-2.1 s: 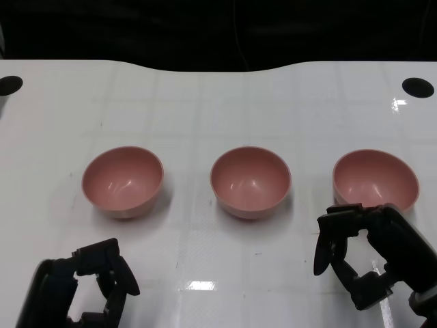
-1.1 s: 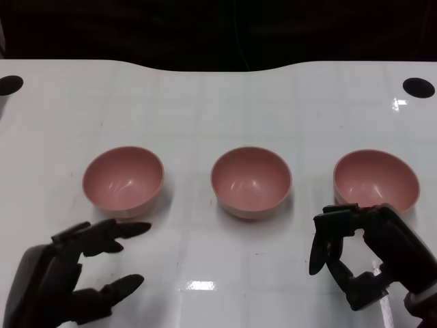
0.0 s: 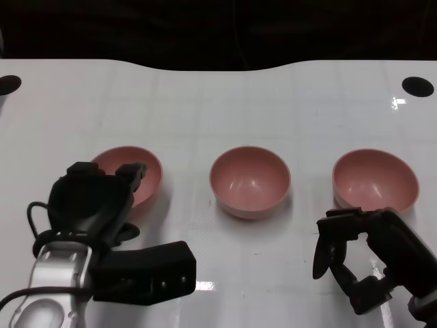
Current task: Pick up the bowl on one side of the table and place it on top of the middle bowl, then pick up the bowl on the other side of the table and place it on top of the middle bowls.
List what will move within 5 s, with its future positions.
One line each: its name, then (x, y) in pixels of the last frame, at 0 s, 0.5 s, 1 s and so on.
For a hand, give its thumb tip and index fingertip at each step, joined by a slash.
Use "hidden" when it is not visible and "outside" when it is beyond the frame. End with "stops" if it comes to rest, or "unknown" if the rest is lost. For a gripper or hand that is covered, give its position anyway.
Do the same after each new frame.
pink bowl: (123, 182) (109, 180) (118, 159) (161, 134) (213, 134) (229, 153) (245, 171) (251, 179) stops
left robot hand: (139, 231)/(143, 169) (132, 224)/(139, 188) (142, 198)/(148, 175) (180, 180)/(181, 159) (223, 182)/(227, 158) (231, 195)/(247, 154) (240, 207)/(266, 151) (240, 209)/(271, 131) (210, 230)/(234, 138) (177, 261)/(199, 175) (144, 261)/(172, 230)

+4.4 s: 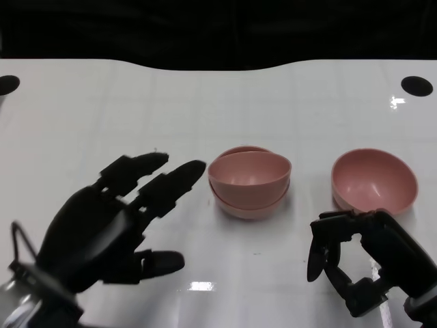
pink bowl: (376, 185) (376, 185) (376, 185) (376, 185) (376, 185) (376, 185) (381, 182) (373, 167) (353, 128) (318, 117) (279, 118)
left robot hand: (184, 261)/(205, 164) (151, 261)/(177, 219) (117, 260)/(150, 274) (120, 265)/(144, 283) (118, 266)/(141, 284) (118, 268)/(141, 286) (120, 270)/(143, 288) stops
right robot hand: (325, 264)/(309, 281) (327, 259)/(311, 274) (329, 254)/(312, 267) (331, 232)/(305, 198) (354, 229)/(325, 173) (368, 229)/(347, 179) (370, 226)/(355, 193) (365, 208)/(350, 182) (344, 175)/(333, 153) (314, 165)/(305, 143) (280, 166)/(270, 144)

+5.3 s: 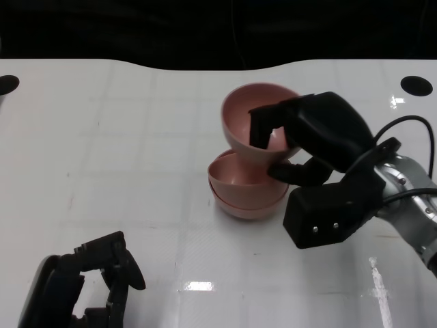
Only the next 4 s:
pink bowl: (264, 124) (251, 137) (251, 155) (252, 166) stops
right robot hand: (268, 171)/(257, 148) (259, 180)/(249, 157) (261, 187)/(237, 154) (269, 199)/(238, 154) (286, 219)/(255, 159) (300, 246)/(269, 187) (313, 263)/(288, 239) (330, 256)/(311, 267) (336, 258)/(318, 271)

